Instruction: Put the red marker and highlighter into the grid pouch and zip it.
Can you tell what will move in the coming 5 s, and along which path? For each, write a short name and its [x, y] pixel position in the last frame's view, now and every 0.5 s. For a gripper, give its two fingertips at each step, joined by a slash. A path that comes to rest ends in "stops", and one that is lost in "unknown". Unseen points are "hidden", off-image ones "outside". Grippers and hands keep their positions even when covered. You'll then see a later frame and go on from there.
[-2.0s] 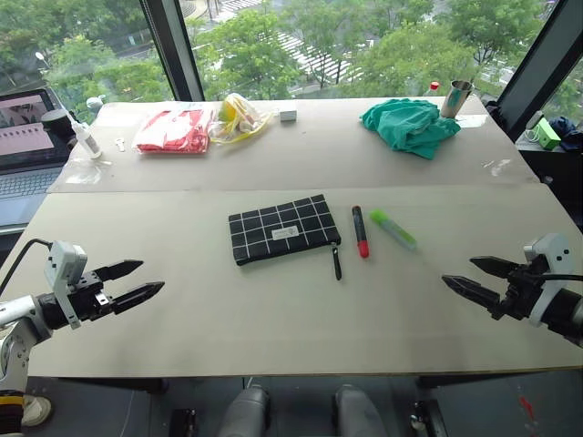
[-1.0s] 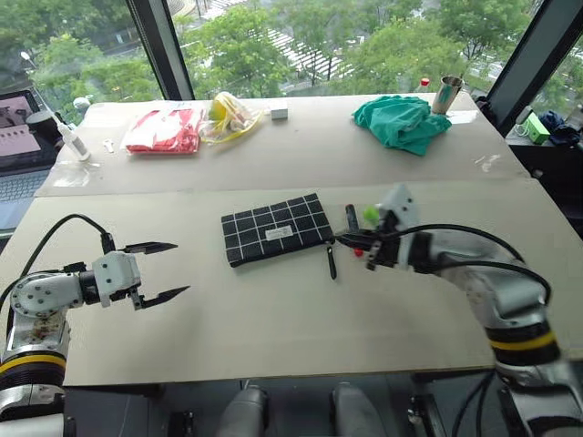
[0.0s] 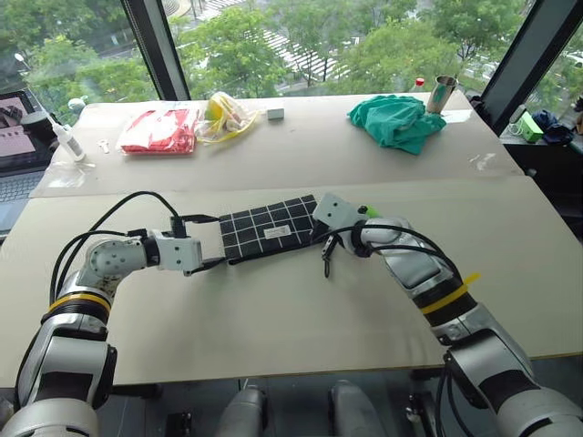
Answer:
black grid pouch: [276, 229] [273, 228] [273, 226] [277, 223] [277, 216] [281, 223] stops
left gripper: [220, 219]/[228, 259] [244, 236]/[248, 257] [241, 243]/[240, 249] [239, 245]/[240, 250] [234, 237]/[235, 243] [237, 240]/[238, 246] [238, 242]/[240, 247] stops
right gripper: [314, 231]/[312, 238] [314, 231]/[312, 238] [316, 230]/[312, 237] [337, 198]/[321, 206] [365, 210]/[338, 230] [349, 227]/[322, 248] [324, 234]/[305, 247] [315, 236]/[308, 239] [304, 231]/[298, 235] [303, 222]/[297, 229] [303, 214]/[296, 224]

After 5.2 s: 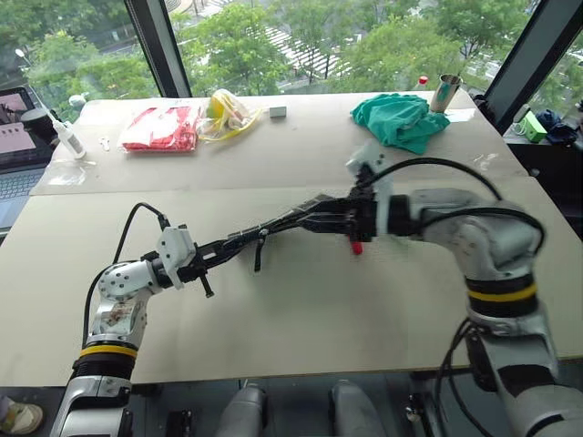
black grid pouch: [282, 221] [277, 223] [272, 221] [263, 227] [261, 237] [261, 237] [267, 239] stops
green highlighter: [383, 225] [383, 225] [383, 225] [383, 224] [381, 216] [366, 206] [329, 263] [327, 254] [329, 252] stops
left gripper: [242, 239]/[244, 245] [235, 239]/[237, 244] [227, 238]/[229, 243] [216, 244]/[218, 250] [213, 254]/[215, 259] [214, 254]/[216, 259] [221, 259]/[223, 265] [230, 267]/[231, 273] stops
right gripper: [302, 210]/[296, 222] [356, 206]/[344, 217] [388, 212]/[375, 221] [392, 216]/[379, 225] [387, 211]/[376, 222] [371, 202]/[363, 217] [333, 253]/[332, 274] [331, 244]/[330, 263] [333, 243]/[332, 261] stops

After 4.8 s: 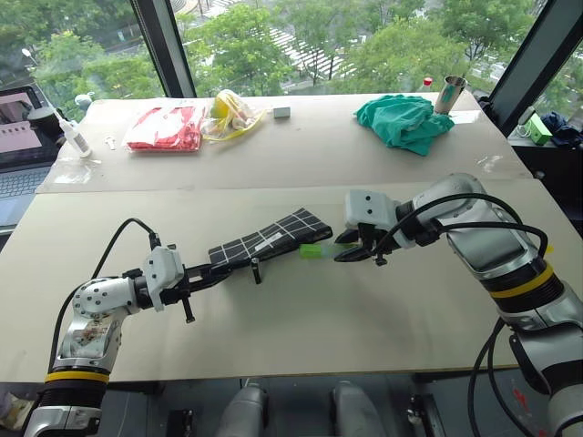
red-capped black marker: [355, 229] [355, 229] [355, 229] [355, 229] [355, 229] [355, 229] [355, 229] [355, 229] [365, 211] [364, 198] [341, 239]
green highlighter: [330, 251] [331, 246] [323, 242] [297, 246] [286, 247] [289, 243] [291, 238] [289, 237] [287, 237] hidden hidden
right gripper: [333, 241]/[333, 259] [335, 237]/[333, 255] [327, 233]/[326, 251] [298, 237]/[296, 254] [298, 236]/[292, 253] [329, 226]/[314, 244] [360, 216]/[336, 235] [360, 229]/[343, 240] [370, 212]/[362, 220] [372, 198]/[366, 207] [349, 234]/[347, 245]

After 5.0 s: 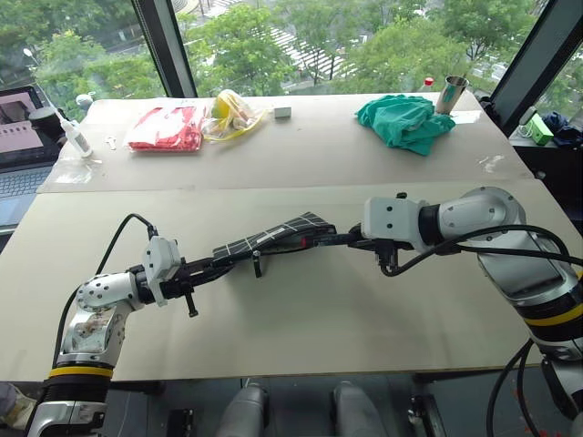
black grid pouch: [275, 238] [275, 237] [274, 240] [275, 241] [275, 241] [274, 238] [273, 237] [275, 237] [283, 239] [289, 242] [296, 245]
red-capped black marker: [341, 239] [304, 238] hidden hidden hidden hidden hidden hidden hidden hidden hidden
left gripper: [231, 259]/[233, 265] [234, 259]/[236, 264] [235, 260]/[237, 266] [235, 261]/[237, 266] [235, 261]/[237, 267] [234, 260]/[235, 265] [233, 258]/[235, 263] [233, 258]/[235, 263] [237, 255]/[239, 261] [241, 253]/[242, 260] [245, 250]/[246, 259]
right gripper: [349, 234]/[347, 245] [309, 231]/[308, 242] [271, 239]/[270, 251] [280, 250]/[270, 265] [289, 262]/[270, 279] [260, 255]/[242, 270] [252, 256]/[246, 263] [257, 256]/[253, 261] [308, 247]/[302, 255] [354, 239]/[347, 255] [401, 232]/[391, 254]

